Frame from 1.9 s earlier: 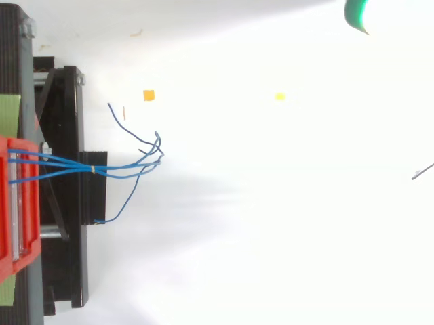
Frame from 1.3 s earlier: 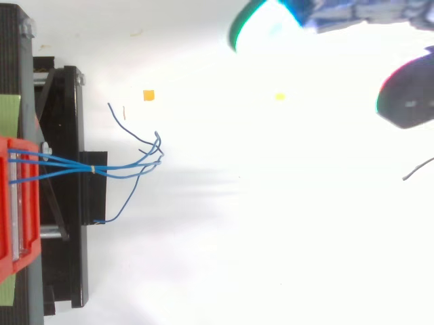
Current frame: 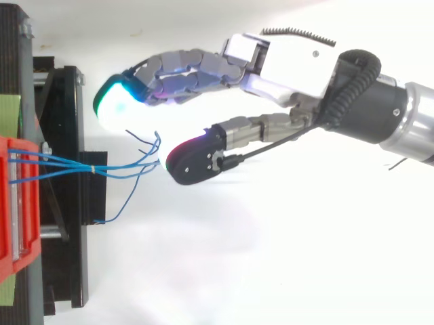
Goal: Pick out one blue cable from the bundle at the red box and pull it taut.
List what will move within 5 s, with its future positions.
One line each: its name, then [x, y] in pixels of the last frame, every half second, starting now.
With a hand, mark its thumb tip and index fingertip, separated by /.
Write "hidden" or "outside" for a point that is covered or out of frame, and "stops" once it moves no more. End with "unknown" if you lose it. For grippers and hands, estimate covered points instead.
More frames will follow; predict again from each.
blue cable: [103, 168] [103, 168] [103, 168] [103, 168] [103, 168] [103, 168] [105, 168] [109, 169] [111, 180] [112, 188] [111, 191]
blue cable: [117, 167] [117, 167] [117, 168] [117, 168] [117, 168] [117, 168] [119, 168] [122, 169] [124, 179] [125, 185] [124, 190]
blue cable: [108, 177] [108, 177] [109, 178] [110, 178] [110, 177] [110, 177] [112, 177] [117, 178] [117, 188] [118, 195] [117, 198]
robot hand with glowing fingertips: [163, 161]/[110, 127] [146, 188]/[96, 161] [139, 198]/[90, 176] [132, 206]/[85, 189] [129, 206]/[84, 193] [130, 197]/[89, 189] [127, 193]/[93, 188] [123, 192]/[97, 191] [120, 195]/[96, 200] [119, 199]/[97, 206] [125, 211]/[100, 211]

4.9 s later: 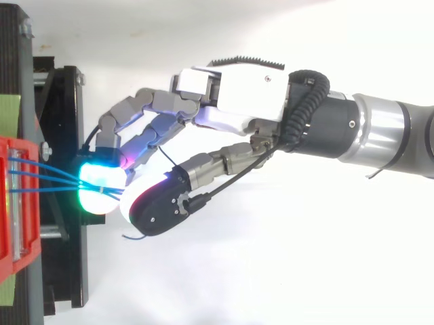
blue cable: [112, 191] [109, 191] [108, 191] [108, 190] [111, 190] [116, 192] [117, 192] [116, 191] [117, 191] [117, 191] [121, 190]
robot hand with glowing fingertips: [125, 210]/[99, 210] [124, 215]/[104, 213] [123, 219]/[105, 214] [123, 222]/[103, 214] [122, 223]/[102, 214] [119, 217]/[103, 213] [118, 214]/[106, 213] [117, 216]/[106, 213] [114, 212]/[103, 212] [111, 208]/[101, 212] [108, 199]/[99, 212]

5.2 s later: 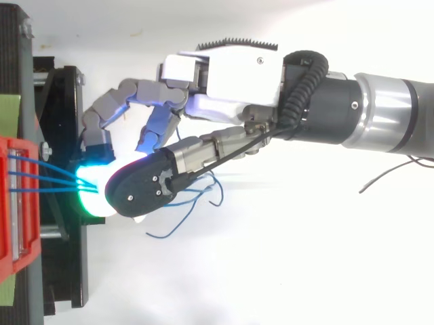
blue cable: [125, 190] [121, 195] [112, 193] [111, 194] [110, 194] [110, 191] [112, 194] [115, 190] [116, 189] [117, 192] [125, 197]
blue cable: [133, 186] [129, 190] [121, 188] [119, 188] [118, 188] [117, 189] [121, 187] [121, 186] [118, 186] [117, 189] [126, 196]
blue cable: [128, 198] [123, 202] [115, 199] [115, 201] [113, 204] [107, 213] [112, 222] [108, 226] [106, 229] [107, 230] [114, 234]
robot hand with glowing fingertips: [106, 193]/[99, 213] [118, 221]/[100, 213] [114, 222]/[98, 213] [111, 221]/[95, 215] [109, 224]/[95, 216] [116, 234]/[100, 217] [123, 241]/[102, 217] [112, 213]/[91, 214] [104, 204]/[86, 213] [106, 212]/[92, 215] [111, 211]/[102, 221]

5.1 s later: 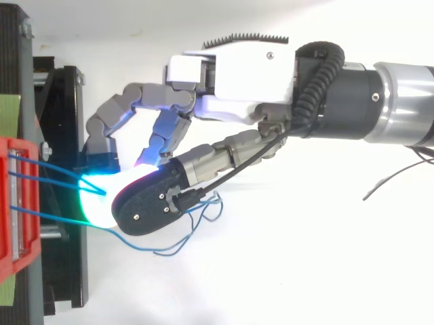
blue cable: [128, 197] [120, 201] [119, 211] [120, 214] [120, 215] [121, 216] [118, 220] [114, 225] [109, 226] [100, 213] [97, 206]
blue cable: [115, 235] [104, 222] [103, 220] [103, 220] [103, 220] [103, 219] [102, 215] [100, 209] [97, 204] [90, 204] [87, 202]
robot hand with glowing fingertips: [112, 211]/[104, 223] [120, 222]/[106, 222] [130, 233]/[111, 222] [132, 235]/[113, 222] [133, 236]/[114, 222] [133, 237]/[115, 221] [132, 235]/[114, 221] [131, 233]/[113, 221] [129, 230]/[111, 221] [125, 227]/[107, 222] [130, 230]/[115, 225]

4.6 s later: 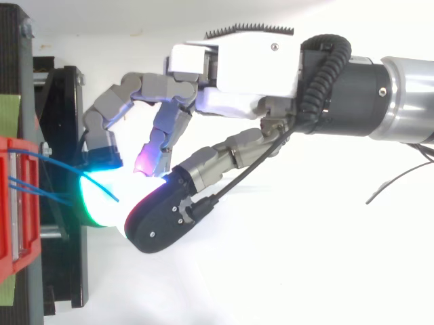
blue cable: [118, 200] [123, 202] [127, 204] [132, 205] [137, 202] [144, 177] [138, 139] [142, 147] [149, 157] [157, 163] [162, 171]
blue cable: [98, 210] [97, 205] [96, 200] [95, 195] [98, 195] [100, 195] stops
blue cable: [88, 204] [86, 202] [85, 199] stops
robot hand with glowing fingertips: [124, 227]/[106, 222] [132, 231]/[117, 226] [139, 236]/[127, 230] [147, 240]/[138, 234] [161, 242]/[151, 235] [162, 213]/[151, 213] [148, 164]/[137, 177] [153, 172]/[140, 185] [152, 173]/[139, 186] [152, 173]/[138, 187] [152, 181]/[139, 190]

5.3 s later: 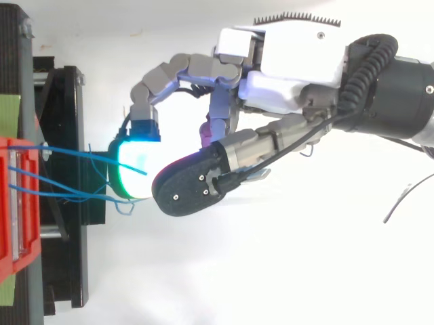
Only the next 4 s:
blue cable: [165, 177] [167, 179] [170, 180] [181, 176] stops
robot hand with glowing fingertips: [152, 192]/[140, 194] [152, 194]/[140, 195] [151, 196]/[138, 196] [192, 195]/[180, 194] [198, 195]/[187, 193] [196, 197]/[184, 195] stops

